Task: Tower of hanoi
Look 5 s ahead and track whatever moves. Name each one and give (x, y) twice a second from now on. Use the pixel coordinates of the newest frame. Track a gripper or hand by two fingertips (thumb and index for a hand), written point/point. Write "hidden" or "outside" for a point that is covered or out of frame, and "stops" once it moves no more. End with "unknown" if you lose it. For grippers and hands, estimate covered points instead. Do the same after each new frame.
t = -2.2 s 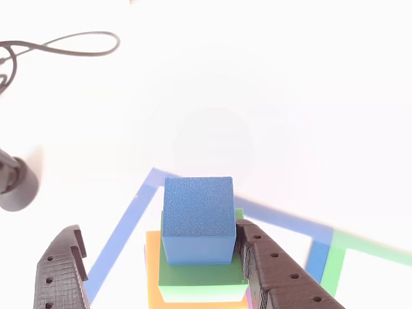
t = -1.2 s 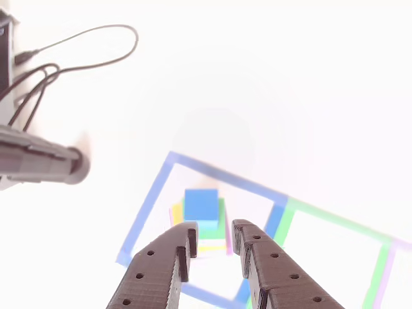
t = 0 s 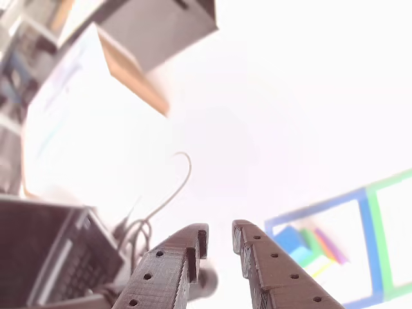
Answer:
small blue cube: (291, 243) (209, 263) (116, 263) (48, 269) (0, 272) hidden hidden hidden hidden hidden hidden
green cube: (308, 252) (240, 263) (149, 264) (77, 270) (15, 267) hidden hidden hidden hidden hidden hidden
orange cube: (319, 252) (264, 265) (177, 266) (103, 265) (35, 258) (0, 267) stops
large purple cube: (328, 253) (280, 263) (200, 261) (127, 255) (54, 245) (12, 248) stops

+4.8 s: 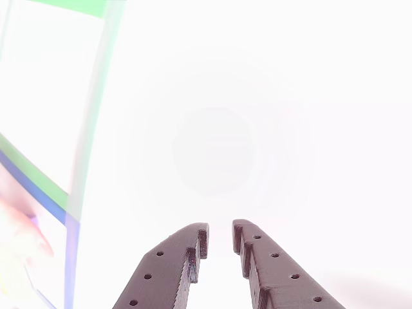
orange cube: (0, 267) (0, 264) hidden hidden hidden hidden hidden hidden hidden hidden (411, 151)
large purple cube: (12, 248) (18, 253) hidden hidden hidden hidden hidden hidden hidden hidden (410, 171)
human hand: (50, 253)/(28, 263) (28, 236)/(13, 239) outside outside outside outside outside outside outside outside outside

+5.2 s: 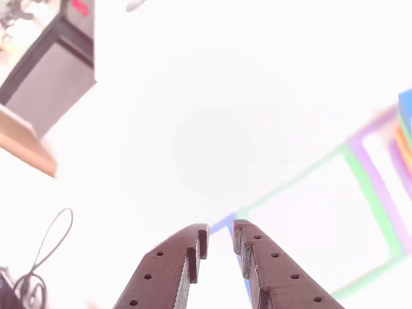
small blue cube: (411, 111) (321, 192) (238, 209) (160, 184) (124, 203) (135, 236) (134, 219) (153, 214) (149, 242) (162, 242) (174, 243)
green cube: (411, 132) (320, 203) (240, 217) (167, 193) (134, 216) (147, 255) (149, 242) (167, 242) (165, 268) (176, 270) (188, 271)
orange cube: (411, 151) (317, 215) (238, 229) (169, 209) (137, 233) (150, 275) (153, 264) (172, 268) (170, 293) (181, 296) (191, 298)
large purple cube: (410, 171) (315, 228) (237, 239) (170, 220) (138, 245) (151, 290) (154, 283) (171, 290) (169, 307) (179, 308) (189, 308)
robot gripper: (207, 225)/(234, 221) (160, 223)/(234, 221) (161, 223)/(234, 221) (194, 224)/(234, 221) (120, 224)/(234, 221) (67, 229)/(235, 221) (77, 227)/(234, 221) (50, 230)/(234, 221) (50, 230)/(234, 221) (85, 227)/(234, 221) (119, 224)/(234, 221)

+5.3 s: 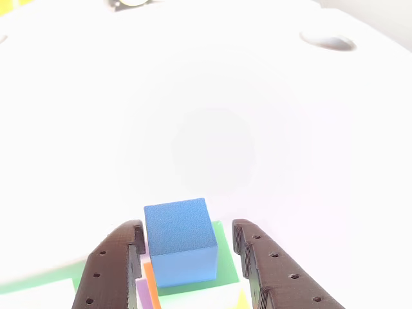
small blue cube: (182, 243) (198, 240) (202, 239) (202, 239) (202, 239) (202, 239) (202, 239) (201, 239) (198, 245) (181, 279) (177, 304)
green cube: (194, 272) (196, 271) (213, 283) (248, 254) (291, 194) (335, 185) (397, 159) (411, 157) (411, 143) (410, 147) (367, 219)
orange cube: (198, 300) (200, 300) (213, 306) (244, 269) (287, 205) (326, 203) (382, 193) (410, 193) (410, 183) (401, 193) (354, 247)
large purple cube: (195, 308) hidden (216, 308) (241, 272) (282, 212) (315, 214) (365, 213) (398, 217) (396, 212) (382, 221) (340, 267)
robot gripper: (140, 221)/(234, 221) (161, 221)/(235, 221) (165, 222)/(236, 221) (165, 222)/(236, 221) (165, 223)/(236, 221) (165, 222)/(236, 221) (165, 221)/(235, 221) (165, 221)/(235, 220) (152, 221)/(235, 220) (91, 225)/(234, 221) (128, 222)/(234, 221)

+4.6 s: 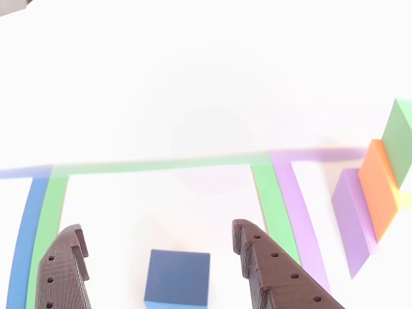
small blue cube: (178, 285) (176, 308) (103, 192) (68, 190) (21, 270) hidden hidden hidden hidden hidden hidden
green cube: (410, 148) (356, 236) (196, 112) (137, 99) (111, 166) (139, 219) (154, 221) (171, 219) (177, 229) (187, 234) (189, 232)
orange cube: (399, 195) (343, 259) (195, 129) (142, 113) (119, 186) (145, 245) (161, 254) (179, 259) (185, 270) (194, 277) (215, 259)
large purple cube: (380, 223) (330, 278) (193, 138) (144, 123) (124, 202) (148, 264) (163, 275) (179, 282) (184, 292) (192, 299) (212, 278)
robot gripper: (79, 225)/(234, 221) (140, 221)/(234, 221) (202, 225)/(235, 222) (131, 222)/(235, 221) (59, 228)/(235, 221) (50, 231)/(235, 221) (48, 232)/(234, 221) (49, 231)/(234, 221) (84, 227)/(234, 221) (138, 221)/(235, 221) (140, 221)/(236, 221)

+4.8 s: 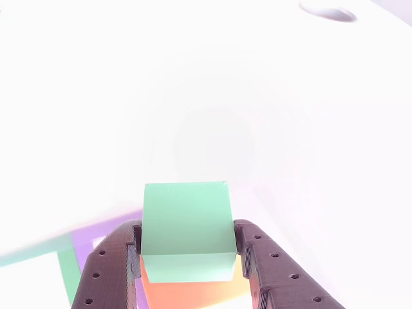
small blue cube: hidden hidden hidden (270, 222) (324, 260) hidden hidden hidden hidden hidden hidden
green cube: (189, 232) (189, 232) (189, 232) (189, 232) (189, 232) (189, 232) (189, 231) (189, 231) (188, 231) (173, 273) (133, 246)
orange cube: (194, 276) (245, 234) (296, 191) (365, 218) (411, 263) hidden hidden hidden hidden hidden hidden
large purple cube: (192, 299) (241, 248) (290, 196) (356, 221) (409, 264) hidden hidden hidden hidden hidden hidden
robot gripper: (140, 221)/(236, 221) (140, 221)/(236, 221) (140, 221)/(236, 221) (140, 221)/(236, 221) (140, 221)/(236, 220) (140, 221)/(236, 220) (140, 221)/(236, 220) (140, 221)/(236, 220) (106, 223)/(234, 220) (95, 224)/(234, 221) (146, 224)/(234, 221)

